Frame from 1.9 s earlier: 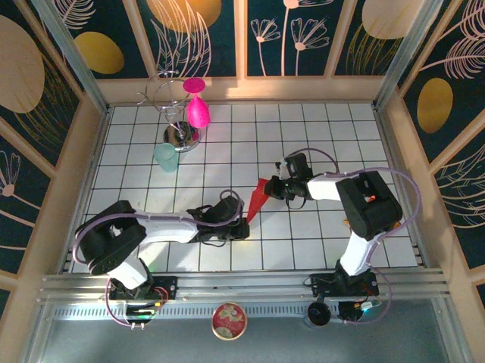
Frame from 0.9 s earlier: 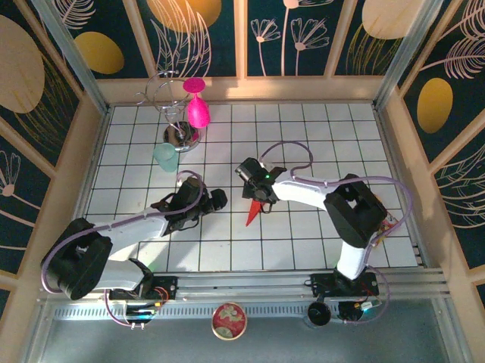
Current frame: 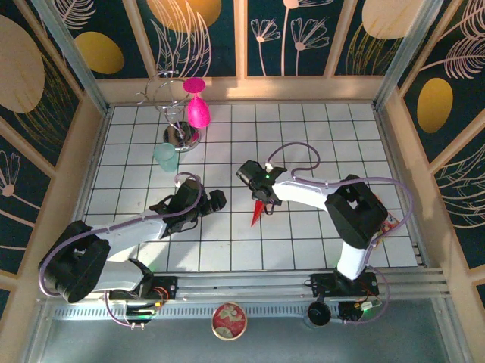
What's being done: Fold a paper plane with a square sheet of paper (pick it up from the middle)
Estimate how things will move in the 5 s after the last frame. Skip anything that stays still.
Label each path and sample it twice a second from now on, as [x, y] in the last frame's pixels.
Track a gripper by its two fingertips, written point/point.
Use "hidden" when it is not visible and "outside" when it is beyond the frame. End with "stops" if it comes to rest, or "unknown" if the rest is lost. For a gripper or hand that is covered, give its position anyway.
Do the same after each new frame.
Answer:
red paper plane: [260, 198] [244, 185] [241, 187] [241, 194] [243, 198] [243, 199] [244, 196] [246, 193] [246, 197] stops
robot's left gripper: [200, 205]/[221, 197] [194, 202]/[213, 192] [203, 200]/[217, 191] [226, 199]/[234, 194] [226, 201]/[231, 198] [228, 203]/[233, 199] [231, 198]/[231, 198] [227, 196]/[227, 196] [230, 199]/[230, 199] stops
robot's right gripper: [267, 192]/[269, 193] [253, 177]/[253, 177] [245, 186]/[245, 186] [249, 191]/[249, 191] [250, 193]/[250, 193] [251, 193]/[251, 193] [257, 191]/[257, 191] [264, 189]/[264, 189] [260, 190]/[264, 192] [247, 198]/[257, 200] [237, 208]/[250, 209]

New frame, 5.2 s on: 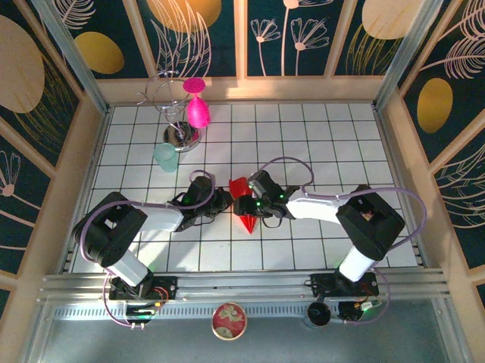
red paper plane: [246, 200] [246, 200] [246, 200] [246, 200] [246, 200] [252, 179] [259, 159] [258, 158] [258, 156] [261, 154] [264, 154]
robot's left gripper: [232, 199]/[232, 199] [232, 198]/[232, 198] [228, 199]/[232, 196] [219, 201]/[227, 195] [213, 201]/[223, 194] [210, 200]/[221, 193] [207, 202]/[221, 194] [193, 200]/[215, 190] [186, 200]/[208, 189] [174, 181]/[198, 170] [134, 176]/[160, 162]
robot's right gripper: [236, 209]/[251, 209] [246, 208]/[253, 208] [245, 207]/[252, 207] [242, 208]/[247, 208] [246, 204]/[248, 204] [264, 168]/[265, 168] [258, 166]/[263, 166] [256, 166]/[264, 166] [256, 162]/[266, 162] [258, 154]/[271, 155] [308, 138]/[335, 146]

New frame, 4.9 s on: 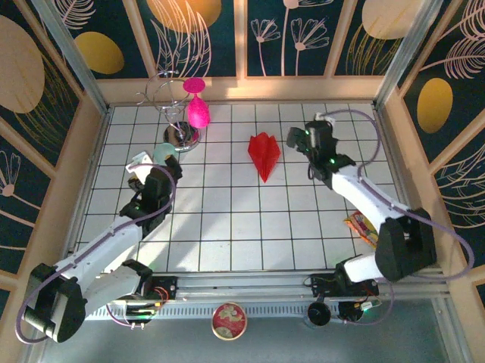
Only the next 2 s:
robot's left gripper: [141, 172]/[166, 158] [118, 183]/[145, 171] [123, 175]/[150, 167] [125, 166]/[153, 159] [124, 169]/[151, 162]
robot's right gripper: [295, 132]/[322, 139] [351, 165]/[375, 179] [338, 161]/[364, 170] [331, 163]/[357, 168] [332, 161]/[358, 167]

